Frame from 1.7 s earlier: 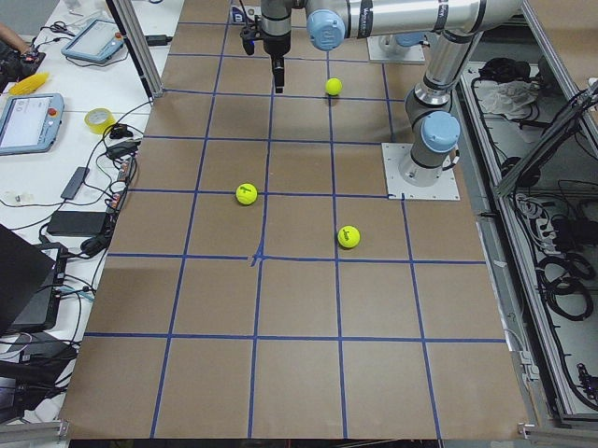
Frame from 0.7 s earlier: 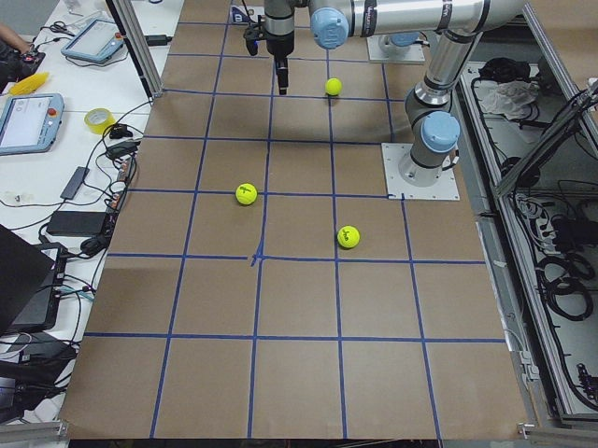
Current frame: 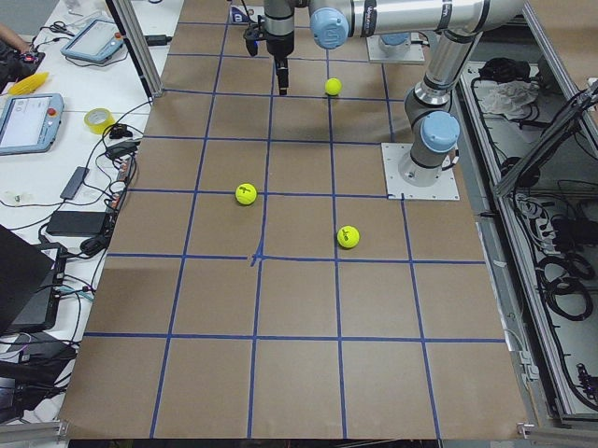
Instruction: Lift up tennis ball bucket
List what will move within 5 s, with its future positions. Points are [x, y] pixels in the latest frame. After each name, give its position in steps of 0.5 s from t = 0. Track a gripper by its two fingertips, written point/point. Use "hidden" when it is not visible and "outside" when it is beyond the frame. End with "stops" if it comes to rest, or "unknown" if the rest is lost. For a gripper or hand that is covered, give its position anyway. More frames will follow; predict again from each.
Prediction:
clear tennis ball can: [249, 15] [249, 15] [249, 15] [249, 15] [249, 14] [251, 10] [253, 7] [248, 16] [248, 40] [254, 70] [258, 87]
robot's right gripper: outside [231, 10]/outside [233, 19]/[236, 8] [232, 23]/[235, 13] [232, 24]/[235, 14] [234, 21]/[236, 13] [233, 12]/[231, 3] [240, 31]/[230, 21] [251, 57]/[236, 49] [259, 84]/[241, 77] [265, 103]/[247, 100]

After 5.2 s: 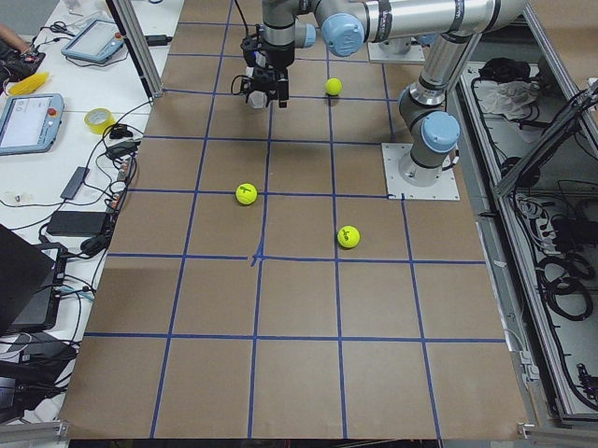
robot's left gripper: [284, 108]/[280, 88] [283, 109]/[280, 89] [282, 110]/[279, 90] [281, 111]/[278, 90] [280, 112]/[276, 92] [278, 109]/[275, 88] [271, 106]/[268, 83] [261, 106]/[258, 82] [260, 107]/[259, 84] [259, 114]/[257, 92] [259, 116]/[257, 94]
robot's right gripper: [265, 107]/[247, 103] [267, 110]/[249, 106] [267, 111]/[249, 106] [266, 111]/[248, 106] [267, 109]/[245, 103] [259, 79]/[237, 71] [260, 23]/[239, 11] outside outside outside outside

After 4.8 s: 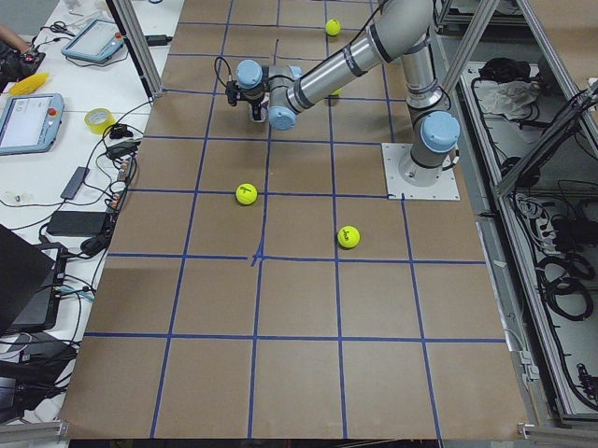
clear tennis ball can: [260, 98] [257, 97] [254, 95] [251, 94] [249, 94] [248, 92] stops
robot's left gripper: [258, 116]/[257, 94] [259, 113]/[257, 93] [253, 98]/[252, 94] [247, 87]/[247, 84] [246, 84]/[246, 83] [245, 82]/[245, 81] stops

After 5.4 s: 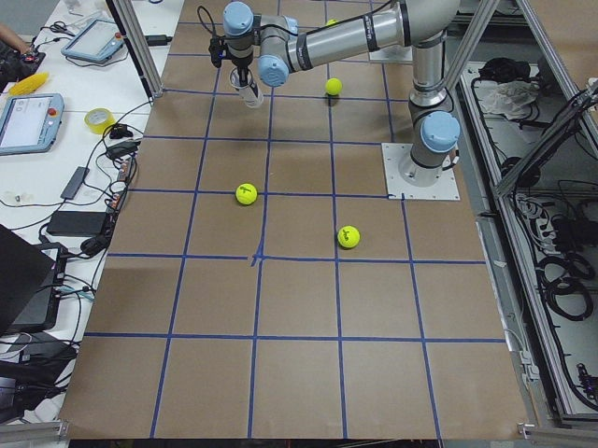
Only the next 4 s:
clear tennis ball can: [247, 89] [244, 90] [238, 92] [233, 94] [233, 97] stops
robot's left gripper: [244, 77]/[244, 77] [242, 77]/[242, 77] [235, 78]/[235, 77] [232, 82]/[232, 81] [233, 87]/[233, 86] [233, 89]/[235, 81] [234, 69]/[237, 52] [245, 66]/[245, 48] [257, 76]/[255, 58]

